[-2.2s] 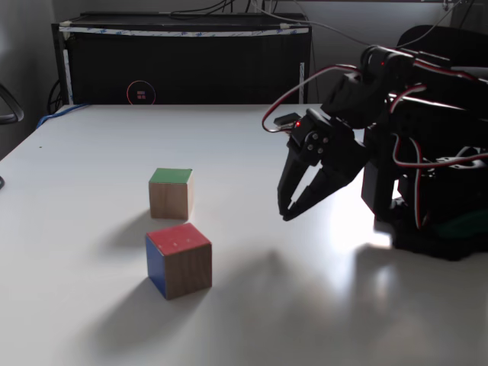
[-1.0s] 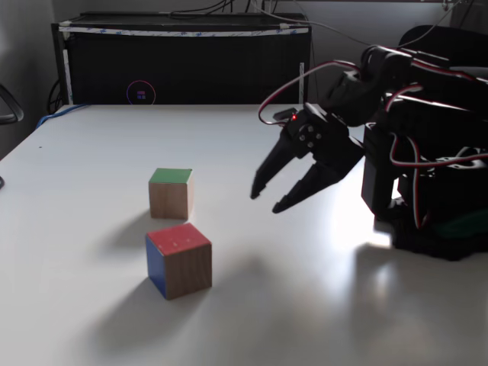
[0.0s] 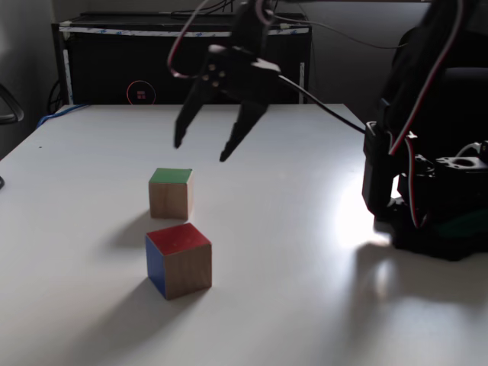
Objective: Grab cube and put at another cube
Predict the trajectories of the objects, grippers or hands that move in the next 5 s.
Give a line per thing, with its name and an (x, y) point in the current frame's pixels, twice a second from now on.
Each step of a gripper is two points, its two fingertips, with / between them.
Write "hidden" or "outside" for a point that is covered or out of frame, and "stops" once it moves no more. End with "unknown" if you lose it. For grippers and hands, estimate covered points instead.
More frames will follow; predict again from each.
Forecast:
green-topped wooden cube: (172, 194) (172, 194) (172, 194) (173, 194) (174, 193) (172, 181) (187, 172) (212, 170) (193, 203) (185, 206) (177, 208)
gripper: (219, 163)/(182, 153) (202, 171)/(152, 162) (195, 194)/(146, 189) (196, 203)/(154, 199) (192, 201)/(159, 197) (190, 198)/(158, 194) (208, 168)/(169, 160) (230, 177)/(186, 171) (214, 210)/(168, 208) (202, 219)/(155, 217) (198, 217)/(152, 214)

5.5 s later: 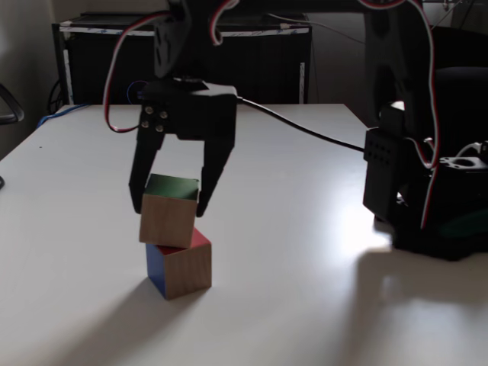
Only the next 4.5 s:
green-topped wooden cube: (169, 211) (173, 214) (177, 217) stops
gripper: (193, 220)/(148, 218) (197, 224)/(149, 226) (206, 225)/(125, 231) (220, 185)/(131, 185) (261, 103)/(199, 69) (263, 140)/(249, 126) (266, 178)/(265, 178) (279, 212)/(279, 212) (285, 214)/(284, 214) (285, 214)/(284, 214)

